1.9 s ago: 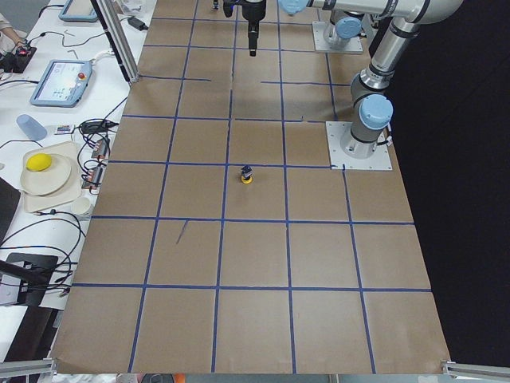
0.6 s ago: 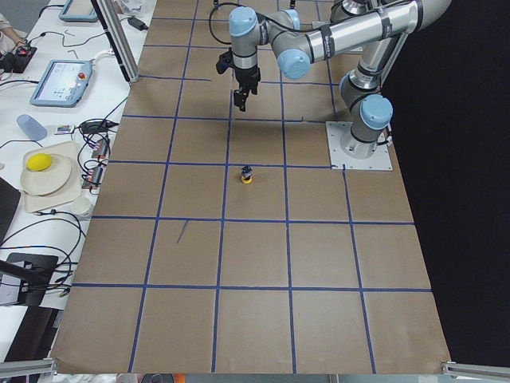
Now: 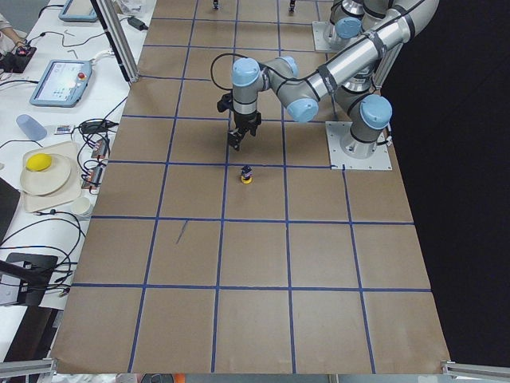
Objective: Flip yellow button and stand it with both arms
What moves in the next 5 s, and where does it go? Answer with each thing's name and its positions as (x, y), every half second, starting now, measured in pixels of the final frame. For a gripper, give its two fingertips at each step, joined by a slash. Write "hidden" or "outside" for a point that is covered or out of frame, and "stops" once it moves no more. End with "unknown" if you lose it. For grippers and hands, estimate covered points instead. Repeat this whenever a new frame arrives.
yellow push button with black body: (246, 175) (246, 175) (246, 175) (246, 175) (246, 174) (245, 173) hidden hidden hidden (237, 10) hidden
robot's left gripper: (237, 156)/(252, 143) (236, 170)/(252, 156) (238, 173)/(253, 162) (241, 178)/(256, 166) (244, 178)/(254, 170) (244, 173)/(251, 168) (250, 140)/(256, 134) (251, 101)/(256, 93) (246, 60)/(250, 51) (241, 25)/(244, 17) (241, 3)/outside

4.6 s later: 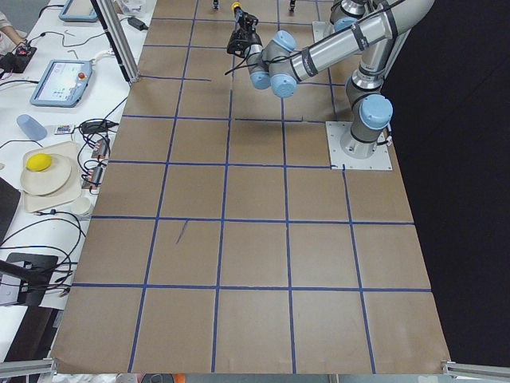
robot's left gripper: (241, 21)/(244, 13) (242, 2)/outside outside outside outside outside outside outside outside (250, 5)/outside (253, 58)/(261, 36)

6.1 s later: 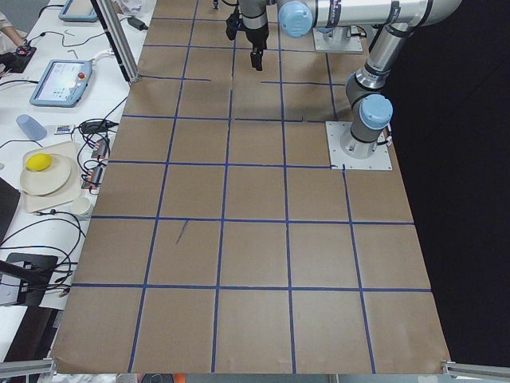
robot's left gripper: (260, 72)/(264, 52) (253, 57)/(256, 41) stops

